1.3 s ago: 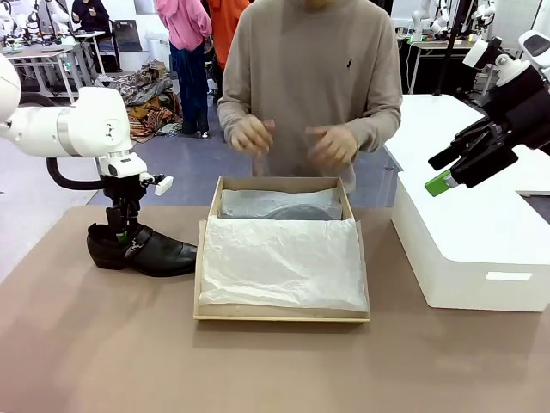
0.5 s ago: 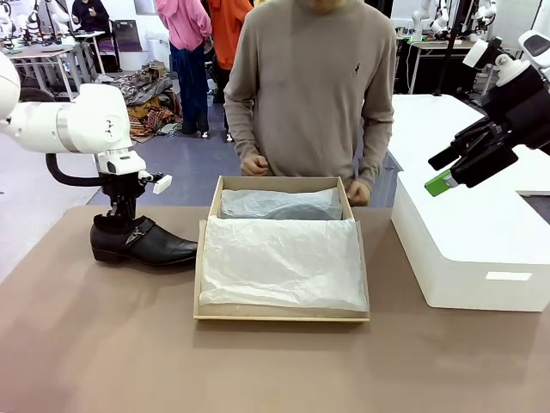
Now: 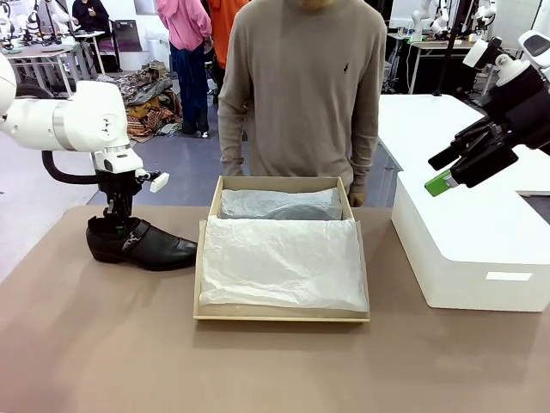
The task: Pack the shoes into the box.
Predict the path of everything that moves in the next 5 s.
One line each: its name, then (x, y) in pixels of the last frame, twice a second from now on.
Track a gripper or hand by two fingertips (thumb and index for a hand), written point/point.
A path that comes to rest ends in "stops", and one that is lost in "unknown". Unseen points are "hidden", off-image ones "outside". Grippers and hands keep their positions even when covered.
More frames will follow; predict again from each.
black leather shoe: (141, 244) (135, 229) (129, 213) (123, 197) (124, 196) (149, 176) (162, 170) (164, 170) (179, 168) (208, 161) (220, 160)
robot's left gripper: (124, 237)/(125, 236) (103, 218)/(103, 217) (96, 199)/(96, 198) (100, 199)/(99, 199) (101, 200)/(101, 199) (129, 181)/(128, 181) (149, 173)/(148, 173) (151, 176)/(149, 176) (167, 173)/(166, 174) (204, 165)/(203, 166) (218, 166)/(217, 166)

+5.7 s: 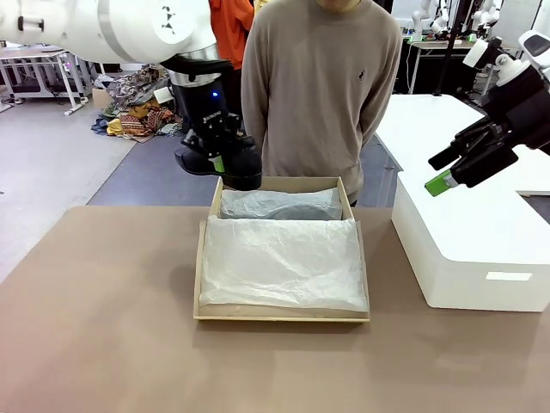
black leather shoe: (223, 163) (260, 167) (279, 169) (276, 169) (284, 176) (289, 180) (286, 183) (287, 192) (288, 202) (285, 206) (286, 208)
robot's left gripper: (226, 169)/(224, 169) (271, 172)/(270, 172) (293, 175)/(293, 175) (291, 175)/(290, 176) (301, 183)/(301, 183) (310, 186)/(310, 187) (307, 189)/(307, 190) (308, 197)/(308, 198) (310, 207)/(310, 208) (308, 212)/(308, 213) (308, 213)/(308, 213)

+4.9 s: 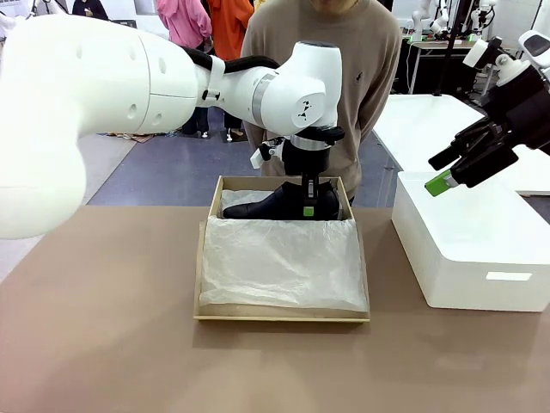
black leather shoe: (285, 206) (286, 213) (284, 224) (284, 224) (284, 224) (284, 224) (284, 224) (284, 224) (283, 219) (279, 202) (276, 192)
white tissue paper: (283, 263) (283, 262) (282, 249) stops
hand on the right: outside outside outside outside (350, 200)/(357, 207) (368, 186)/(374, 193) (329, 156)/(333, 164) (289, 201)/(295, 214) (289, 204)/(293, 210) (287, 189)/(288, 195) (284, 187)/(288, 198)
robot's left gripper: (308, 212)/(308, 213) (309, 209)/(309, 214) (310, 181)/(310, 197) (309, 168)/(308, 190) (310, 170)/(310, 192) (312, 167)/(304, 189) (264, 154)/(230, 165) (227, 158)/(184, 161) (223, 164)/(181, 165) (222, 163)/(181, 163) (181, 158)/(154, 144)

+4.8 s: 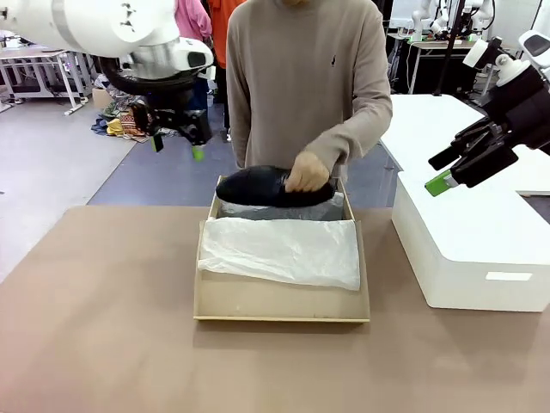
black leather shoe: (275, 188) (276, 200) (278, 212) (278, 219) hidden hidden hidden hidden hidden hidden hidden
white tissue paper: (281, 251) (281, 251) (281, 251) (280, 234) (278, 192) (279, 203) stops
hand on the left: outside outside outside outside outside (260, 178)/(250, 188) (259, 191)/(247, 195) (256, 120)/(262, 130) (254, 158)/(254, 167) (253, 182)/(248, 189) outside
hand on the right: (285, 182)/(288, 191) (282, 194)/(287, 207) (279, 206)/(287, 223) (277, 197)/(282, 212) (275, 157)/(271, 159) (279, 176)/(278, 189) (282, 171)/(293, 194) (319, 130)/(328, 143) (338, 173)/(344, 182) (350, 200)/(354, 205) outside
robot's left gripper: (200, 159)/(164, 150) (171, 157)/(161, 139) (161, 167)/(166, 147) (164, 166)/(169, 147) (154, 167)/(168, 148) (147, 157)/(160, 139) (153, 157)/(163, 141) (153, 157)/(164, 141) (153, 157)/(164, 141) (154, 154)/(159, 143) (160, 158)/(160, 157)

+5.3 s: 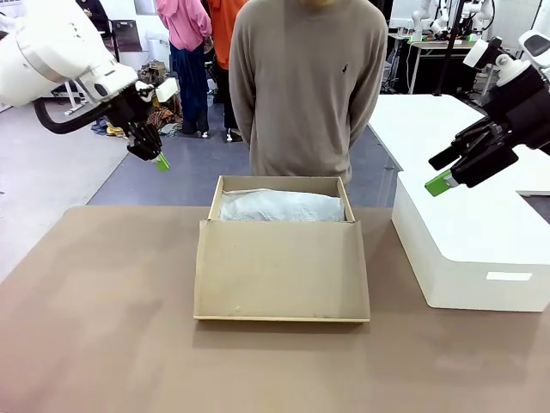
robot's left gripper: (166, 168)/(166, 168) (171, 188)/(171, 188) (170, 188)/(170, 188) (178, 201)/(178, 201) (188, 221)/(188, 221) (188, 231)/(188, 231) (189, 231)/(189, 231) (194, 238)/(194, 238) (197, 247)/(197, 247) (203, 251)/(203, 251) (208, 257)/(208, 257)

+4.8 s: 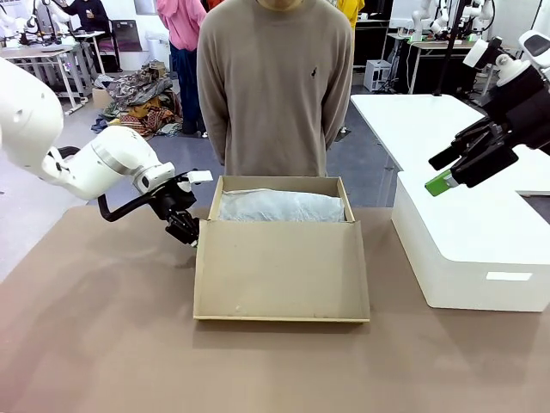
cardboard shoebox with hinged lid: (282, 250) (282, 250) (282, 246) (283, 243) (284, 238) (285, 222) (287, 197) (282, 211) (281, 217) stops
robot's left gripper: (207, 254)/(207, 254) (209, 263)/(209, 263) (207, 268)/(207, 268) (208, 269)/(208, 269) (208, 264)/(208, 264) (209, 248)/(209, 248) (215, 227)/(215, 227) (219, 205)/(219, 205) (219, 198)/(219, 198) stops

